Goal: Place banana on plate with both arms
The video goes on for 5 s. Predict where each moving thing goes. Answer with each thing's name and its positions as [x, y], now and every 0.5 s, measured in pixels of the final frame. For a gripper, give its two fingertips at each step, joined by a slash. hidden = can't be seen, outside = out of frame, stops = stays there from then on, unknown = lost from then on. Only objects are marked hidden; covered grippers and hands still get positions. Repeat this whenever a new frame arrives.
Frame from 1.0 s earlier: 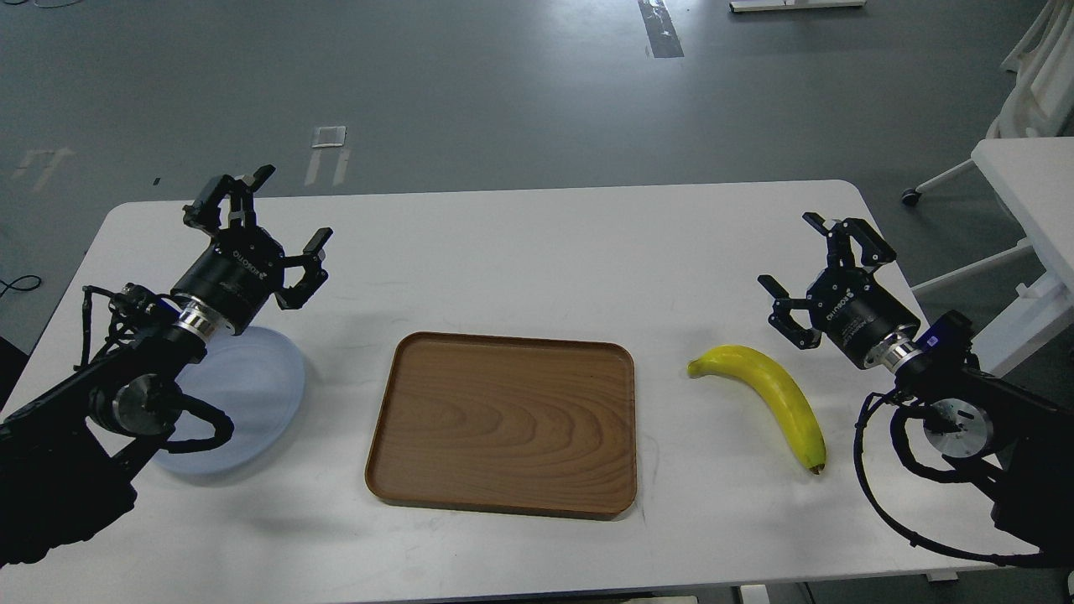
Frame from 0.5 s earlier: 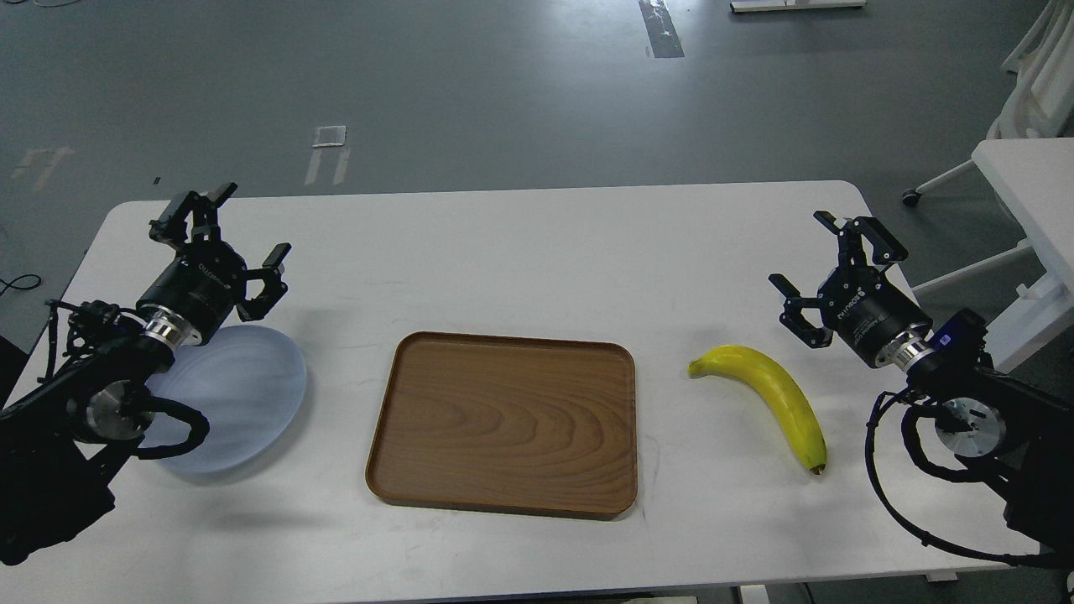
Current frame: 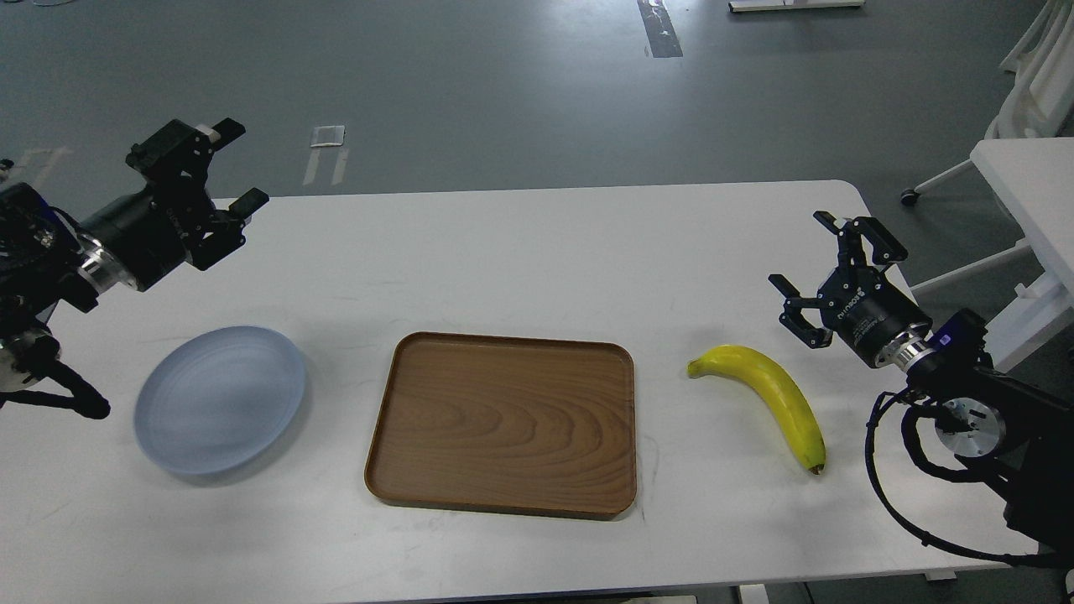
light blue plate: [221, 399] [221, 399] [221, 399] [221, 399] [254, 385] [351, 342] [467, 325] [495, 376] [504, 405] stops
robot's left gripper: [240, 124]/[259, 186] [254, 319]/[200, 308] [171, 373]/[113, 376] [157, 397]/[140, 398] [156, 390]/[156, 390] [216, 297]/[216, 297] [429, 280]/[429, 280] [477, 336]/[477, 336] [464, 354]/[454, 349] [489, 281]/[446, 283] [309, 61]/[345, 136]

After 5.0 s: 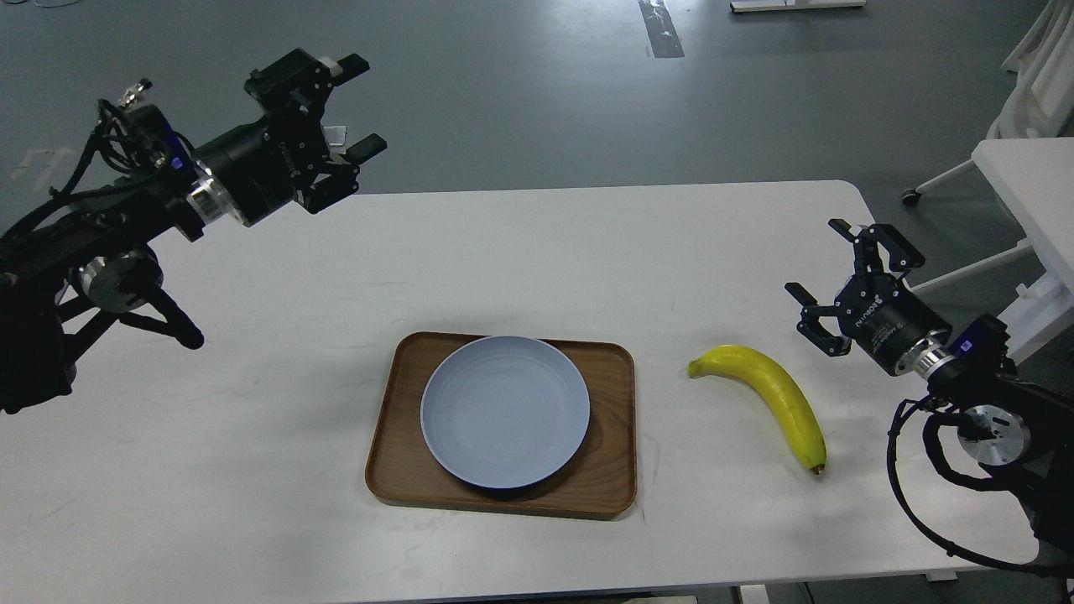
yellow banana: [774, 396] [774, 396] [774, 396] [774, 396] [772, 397] [759, 396] [707, 336] [637, 354] [567, 372] [529, 389] [523, 393]
robot's left gripper: [323, 54]/[356, 129] [227, 146]/[285, 204] [205, 127]/[266, 186] [206, 126]/[266, 185] [212, 128]/[272, 187] stops
robot's right gripper: [837, 220]/[793, 278] [819, 207]/[778, 268] [766, 226]/[795, 264] [760, 341]/[810, 315] [750, 396]/[794, 368] [756, 401]/[765, 395] [667, 325]/[677, 318] [541, 368]/[553, 362] [533, 367]/[552, 362] [525, 377]/[562, 369] [489, 338]/[542, 336]

